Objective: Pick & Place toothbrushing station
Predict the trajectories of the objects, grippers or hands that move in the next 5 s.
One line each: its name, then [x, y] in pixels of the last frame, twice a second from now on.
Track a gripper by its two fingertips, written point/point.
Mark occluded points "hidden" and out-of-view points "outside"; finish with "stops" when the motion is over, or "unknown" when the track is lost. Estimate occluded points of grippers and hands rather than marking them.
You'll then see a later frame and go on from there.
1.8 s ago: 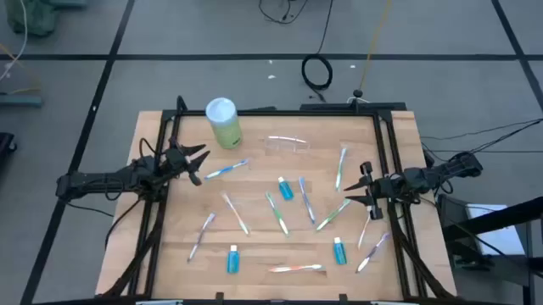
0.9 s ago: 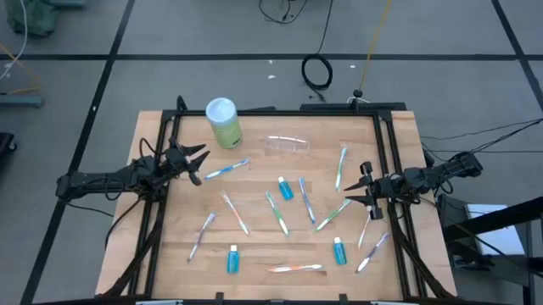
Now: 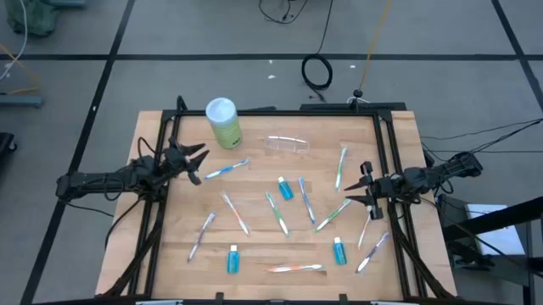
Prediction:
blue and white toothbrush: [227, 169] [227, 169] [227, 169] [227, 169] [227, 169] [227, 169] [227, 169] [224, 170] [226, 169] [243, 156] [267, 136]
robot's left gripper: [206, 145]/[209, 150] [210, 151]/[213, 157] [212, 144]/[215, 150] [227, 146]/[231, 152] [233, 158]/[236, 163] [235, 164]/[237, 169] [241, 160]/[244, 165] [236, 164]/[239, 169] [237, 166]/[238, 167] [260, 144]/[260, 144] [282, 125]/[282, 126]
robot's right gripper: [346, 197]/[344, 191] [344, 195]/[343, 190] [339, 179]/[340, 174] [329, 188]/[329, 183] stops

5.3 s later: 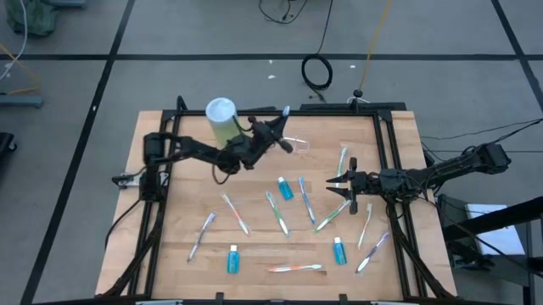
robot's left gripper: [287, 116]/[287, 116] [287, 112]/[287, 112] [284, 102]/[286, 102] [292, 112]/[294, 113] [292, 122]/[295, 124] [276, 116]/[283, 122] [248, 140]/[252, 148] [232, 156]/[236, 164] [235, 169]/[239, 176] [238, 178]/[242, 186] [237, 182]/[240, 190]
robot's right gripper: [326, 187]/[326, 182] [326, 187]/[326, 182] [326, 187]/[326, 182] [326, 187]/[326, 182] [326, 187]/[326, 182] [326, 187]/[326, 182] [326, 187]/[326, 182] [326, 186]/[326, 181] [333, 173]/[333, 167] [283, 185]/[283, 174] [277, 181]/[282, 172]

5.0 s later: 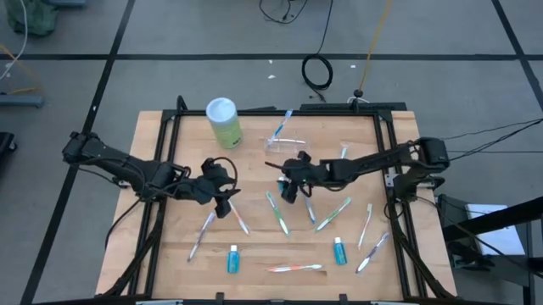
small blue mouthwash bottle: [285, 189] [285, 189] [287, 190] [290, 190] [294, 191] [290, 196] [289, 197] [289, 197] [288, 197] [287, 195] [285, 177]
robot's left gripper: [237, 182]/[240, 190] [238, 175]/[241, 184] [238, 166]/[242, 173] stops
robot's right gripper: [277, 181]/[282, 172] [280, 175]/[285, 167] [278, 182]/[283, 174] [281, 185]/[287, 177] [285, 184]/[288, 179] [284, 183]/[284, 182] [289, 192]/[288, 187] [294, 195]/[291, 186] [295, 197]/[292, 190] [294, 196]/[292, 191] [292, 172]/[291, 169]

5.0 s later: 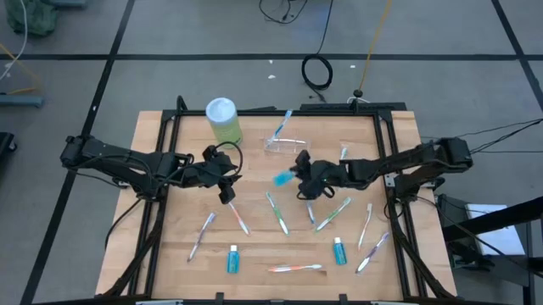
small blue mouthwash bottle: [285, 177] [286, 138] [290, 138] [292, 141] [287, 139] [283, 140] stops
robot's left gripper: [238, 167]/[242, 175] [238, 167]/[242, 175] [238, 165]/[242, 173] [238, 165]/[242, 173] [240, 160]/[244, 168] [239, 154]/[243, 162] [241, 151]/[245, 160] [243, 151]/[247, 159] [244, 151]/[248, 159] [248, 155]/[251, 164] [248, 156]/[251, 164]
robot's right gripper: [292, 172]/[291, 169] [294, 133]/[290, 131] [300, 129]/[296, 128] [296, 131]/[292, 131] [290, 132]/[285, 132] [302, 112]/[299, 109] [320, 129]/[323, 125] [326, 158]/[329, 153] [331, 150]/[338, 143] [336, 150]/[346, 147] [341, 149]/[350, 149]

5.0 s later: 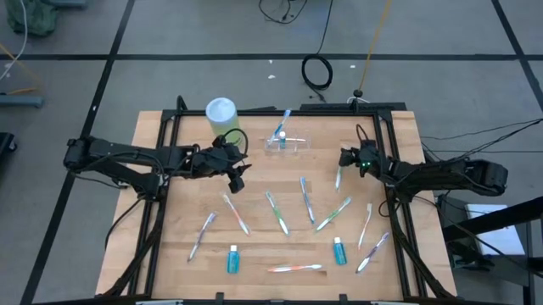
green and white toothbrush: [340, 169] [340, 169] [339, 169] [343, 168] [327, 147] [299, 126] [291, 122] [290, 123] [292, 128] stops
robot's left gripper: [248, 156]/[251, 164] [248, 156]/[252, 164] [248, 156]/[252, 165] [248, 156]/[252, 165] [249, 156]/[252, 164] [251, 157]/[254, 165] [251, 157]/[254, 166] [251, 157]/[254, 166] [251, 157]/[254, 166] [250, 157]/[254, 166] [233, 180]/[236, 187]
robot's right gripper: [341, 149]/[350, 149] [340, 152]/[348, 152] [334, 151]/[340, 150] [331, 147]/[332, 146] [317, 128]/[317, 128] [286, 104]/[286, 104] [284, 106]/[285, 105] [283, 106]/[285, 103] [281, 116]/[287, 111] [288, 141]/[291, 135] [285, 172]/[287, 163]

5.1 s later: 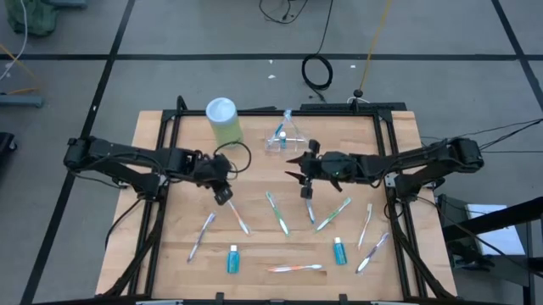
orange and white toothbrush: [236, 214] [236, 214] [237, 214] [227, 213] [227, 204] [249, 167] [266, 130] [271, 130] stops
robot's left gripper: [225, 179]/[229, 186] [211, 184]/[218, 187] [222, 197]/[229, 198] [223, 200]/[231, 201] [229, 196]/[230, 196] [264, 147]/[265, 147] [274, 114]/[275, 115] [273, 120]/[276, 122] [263, 118]/[270, 125] [247, 143]/[252, 151] [251, 208]/[253, 212]

